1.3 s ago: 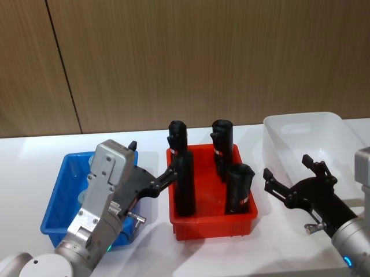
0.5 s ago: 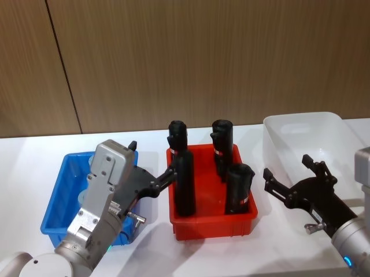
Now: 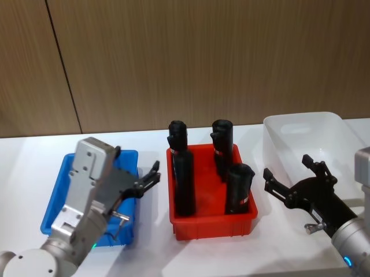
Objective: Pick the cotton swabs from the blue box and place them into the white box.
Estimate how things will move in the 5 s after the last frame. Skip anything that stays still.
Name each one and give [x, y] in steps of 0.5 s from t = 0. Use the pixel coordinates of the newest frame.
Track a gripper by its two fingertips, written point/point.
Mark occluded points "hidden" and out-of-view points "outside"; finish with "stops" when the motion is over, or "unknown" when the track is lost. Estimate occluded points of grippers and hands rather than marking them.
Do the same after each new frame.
cotton swab jar with blue lid: hidden hidden hidden [92, 206] [92, 206] [91, 206] [91, 205] [101, 190] [121, 182] [143, 180] [168, 190]
robot's left gripper: [118, 152]/[155, 167] [96, 167]/[132, 177] [79, 186]/[115, 191] [71, 195]/[106, 198] [70, 197]/[104, 200] [74, 200]/[102, 202] [78, 198]/[100, 200] [88, 179]/[110, 185] [108, 168]/[129, 177] [133, 164]/[152, 177] [160, 171]/[175, 187]

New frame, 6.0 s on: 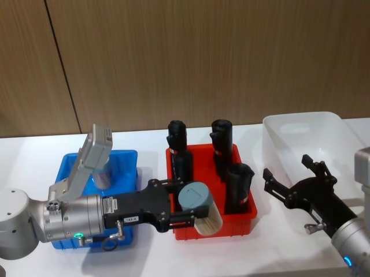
robot's left gripper: [197, 189]/[206, 211] [199, 190]/[208, 214] [200, 191]/[208, 214] [201, 191]/[209, 215] [201, 191]/[209, 215] [201, 191]/[209, 215] [201, 191]/[209, 215] [201, 191]/[209, 215] [200, 191]/[208, 214] [199, 188]/[210, 219] [198, 186]/[210, 221]
robot's right gripper: [265, 171]/[303, 157] [261, 176]/[296, 158] [259, 189]/[288, 165] [254, 207]/[277, 178] [240, 220]/[258, 186] [218, 228]/[234, 193] [205, 235]/[219, 198] [200, 240]/[214, 203] [200, 232]/[210, 208] stops

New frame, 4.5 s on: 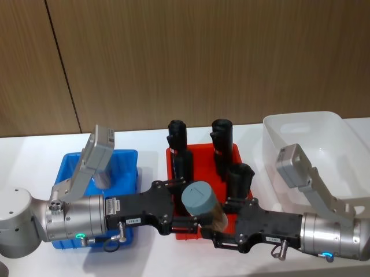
cotton swab jar with blue lid: [205, 208] [208, 206] [226, 195] [261, 173] [293, 150] [317, 136] [315, 162] [319, 159] stops
robot's left gripper: [199, 188]/[210, 219] [198, 186]/[210, 221] [198, 186]/[210, 221] [198, 186]/[210, 221] [198, 186]/[210, 221] [198, 186]/[210, 221] [198, 186]/[210, 221] [197, 185]/[211, 219] [193, 178]/[212, 210] [185, 171]/[209, 200] [175, 165]/[203, 191]
robot's right gripper: [201, 231]/[211, 207] [202, 231]/[211, 207] [217, 219]/[227, 197] [253, 193]/[266, 175] [284, 167]/[301, 154] [307, 151]/[327, 141] [313, 149]/[341, 138] [309, 151]/[339, 139] [290, 160]/[322, 146] [275, 167]/[309, 153] [266, 170]/[303, 156]

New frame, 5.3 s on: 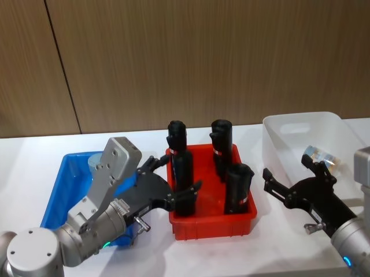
roll of black garbage bags: [239, 190] [239, 190] [239, 190] [239, 190] [239, 190] [239, 190] [239, 190] [239, 190] [239, 188] [241, 176] [243, 162]
robot's left gripper: [168, 160]/[198, 185] [153, 154]/[187, 175] [137, 148]/[174, 166] [133, 147]/[171, 165] stops
robot's right gripper: [266, 170]/[303, 157] [266, 170]/[303, 157] [266, 170]/[303, 157] [266, 170]/[303, 157] [258, 178]/[293, 162] [246, 186]/[277, 169] [236, 187]/[265, 169] [228, 185]/[256, 168] [227, 179]/[247, 167] [228, 173]/[241, 166] [237, 143]/[248, 137]

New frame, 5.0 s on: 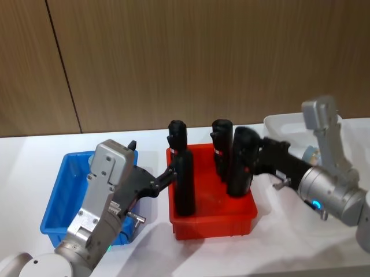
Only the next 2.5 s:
roll of black garbage bags: [243, 162] [271, 129] [305, 120] [321, 137] [329, 165] [334, 182]
robot's right gripper: [237, 143]/[248, 137] [269, 107]/[281, 101] [303, 101]/[316, 95] [317, 117]/[329, 112] [317, 131]/[334, 125] [310, 135]/[342, 125]

